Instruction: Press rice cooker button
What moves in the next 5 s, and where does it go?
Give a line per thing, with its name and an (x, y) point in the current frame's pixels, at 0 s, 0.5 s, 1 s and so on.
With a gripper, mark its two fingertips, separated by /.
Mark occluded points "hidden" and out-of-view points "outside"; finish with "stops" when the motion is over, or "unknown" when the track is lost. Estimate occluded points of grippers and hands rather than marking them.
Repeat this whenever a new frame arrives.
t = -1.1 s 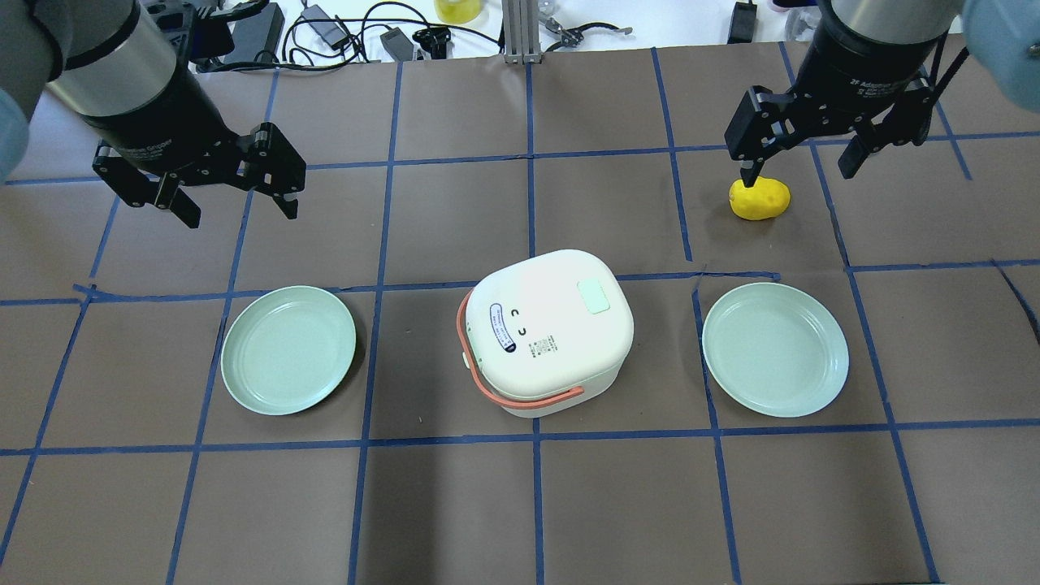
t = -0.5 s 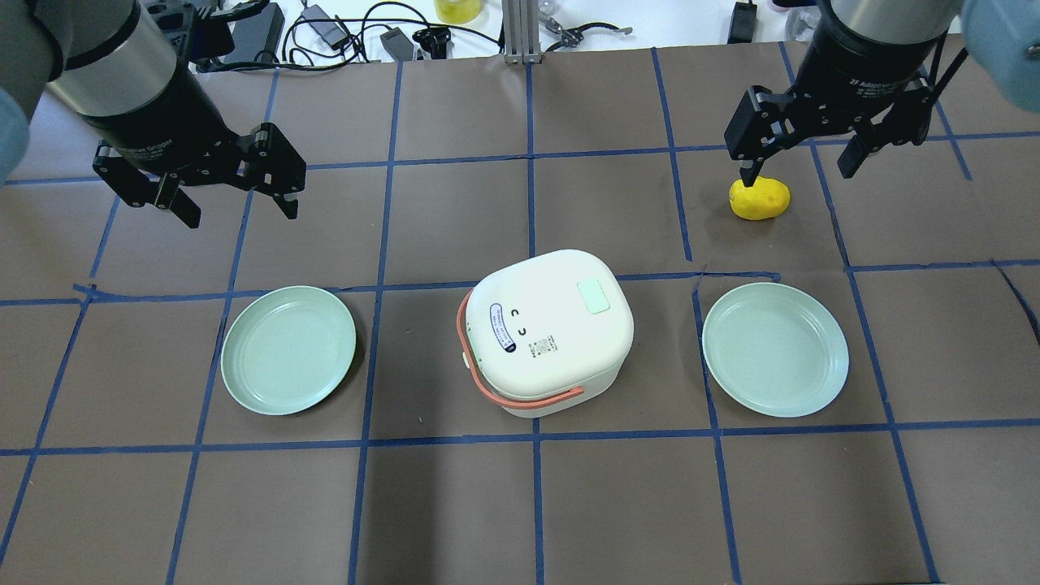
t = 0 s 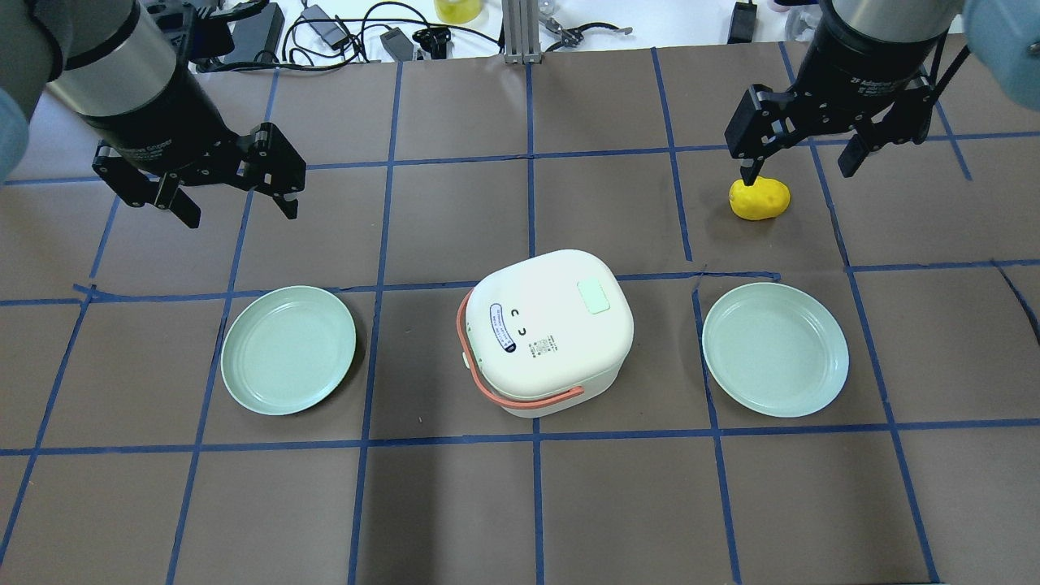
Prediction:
robot's right gripper: (750, 173)/(841, 166) (754, 174)/(846, 166) (751, 178)/(837, 172) (734, 191)/(772, 190) (665, 235)/(665, 235) (619, 261)/(619, 261) (606, 282)/(606, 282) (598, 285)/(598, 285) stops

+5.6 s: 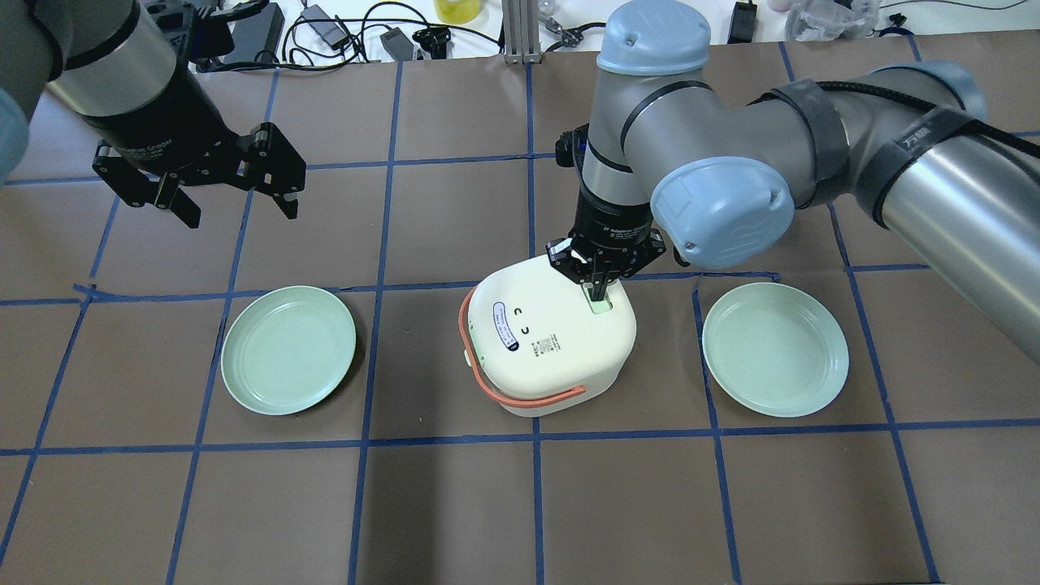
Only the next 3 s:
robot's right gripper: (596, 290)/(596, 290) (573, 259)/(601, 258) (574, 209)/(661, 205) (631, 173)/(725, 169) (709, 136)/(802, 136) (729, 137)/(820, 136) (731, 135)/(822, 135)

